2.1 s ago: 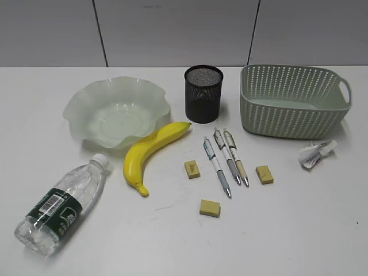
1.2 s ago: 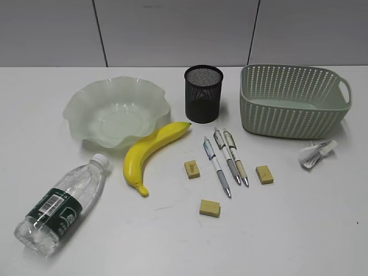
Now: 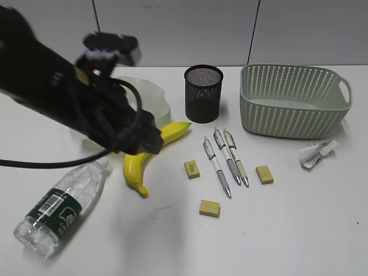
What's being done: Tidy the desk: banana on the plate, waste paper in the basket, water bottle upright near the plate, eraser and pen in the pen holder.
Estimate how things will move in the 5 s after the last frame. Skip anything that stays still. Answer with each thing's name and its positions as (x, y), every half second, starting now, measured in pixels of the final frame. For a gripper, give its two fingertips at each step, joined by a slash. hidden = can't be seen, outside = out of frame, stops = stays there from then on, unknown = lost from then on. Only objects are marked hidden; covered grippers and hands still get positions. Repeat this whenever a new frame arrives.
yellow banana: (151, 152) (151, 152) (152, 152) (153, 151) (158, 143) (167, 129) (162, 88) (120, 97) (127, 113) stops
robot's left gripper: (135, 138)/(158, 146) (135, 176)/(160, 183) (129, 161)/(154, 167) (126, 167)/(150, 173) (129, 170)/(150, 176) (135, 167)/(151, 169) (128, 112)/(146, 114) (88, 108)/(110, 109) (57, 79)/(84, 83) outside outside

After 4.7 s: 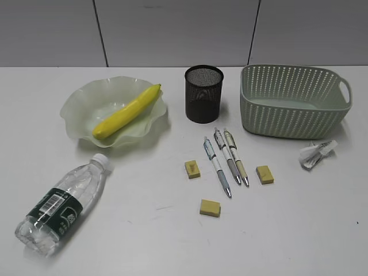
crumpled waste paper: (316, 154) (316, 154) (316, 154) (320, 155) (326, 158) (318, 130) (311, 105) stops
water bottle with green label: (62, 205) (62, 205) (62, 205) (62, 205) (62, 205) (62, 205) (62, 205) (62, 205) (62, 205) (62, 205) (61, 192)
robot's left gripper: outside outside outside outside outside outside outside outside outside (10, 144)/(42, 152) (78, 155)/(105, 167)
robot's right gripper: outside outside (343, 146)/outside (302, 148)/(331, 163) (320, 159)/(321, 159) (364, 52)/(365, 52) (314, 56)/(345, 56) outside outside stops

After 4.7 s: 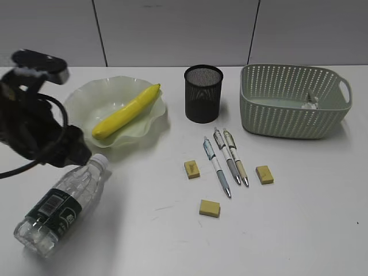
water bottle with green label: (62, 205) (61, 185) (61, 165) (62, 148) (70, 148) (76, 148) (65, 160) stops
robot's left gripper: (54, 146)/(83, 157) (83, 157)/(109, 169) (87, 166)/(103, 172) (61, 99)/(81, 103) (65, 96)/(85, 101) (73, 112)/(92, 117) (66, 96)/(95, 104) (26, 84)/(58, 92) outside stops
robot's right gripper: outside outside outside outside outside outside outside outside outside outside (342, 129)/(363, 124)

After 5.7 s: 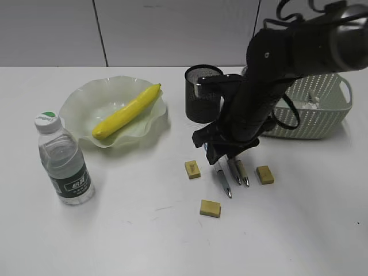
blue and white pen: (217, 167) (217, 167) (214, 139) (212, 116) (209, 93) (207, 87) (207, 87) (207, 87) (207, 87) hidden hidden
robot's left gripper: outside outside outside outside outside outside outside outside/(22, 58) (197, 107)/(219, 113) (206, 118)/(227, 119) (206, 136)/(225, 136)
robot's right gripper: (210, 158)/(227, 154) (209, 164)/(220, 161) (209, 136)/(214, 135) (211, 2)/(217, 1) (194, 48)/(213, 44) (240, 66)/(262, 58) outside outside stops

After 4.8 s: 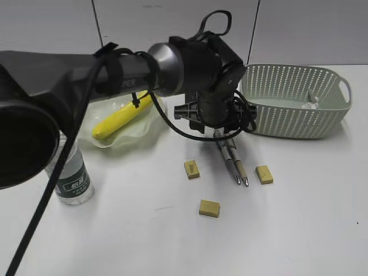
grey and white pen: (227, 156) (227, 156) (216, 158) (215, 152) (234, 58) (213, 23) (206, 66) (205, 85) stops
robot's left gripper: (205, 128)/(224, 128) (207, 139)/(223, 139) (207, 141)/(216, 141) (209, 139)/(215, 139) (249, 19)/(257, 20) outside (218, 20)/(227, 21) (189, 17)/(205, 17) outside outside outside

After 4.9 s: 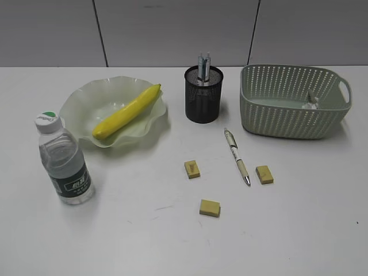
beige and white pen: (237, 157) (237, 157) (237, 157) (237, 157) (236, 150) (233, 105) (230, 60) (223, 39) (210, 61) (197, 83) (194, 87)
robot's right gripper: outside outside outside (316, 127)/(335, 117) (225, 138)/(250, 131) (225, 156)/(242, 152) (230, 146)/(235, 144) outside (198, 57)/(215, 52) (250, 29)/(275, 23) outside

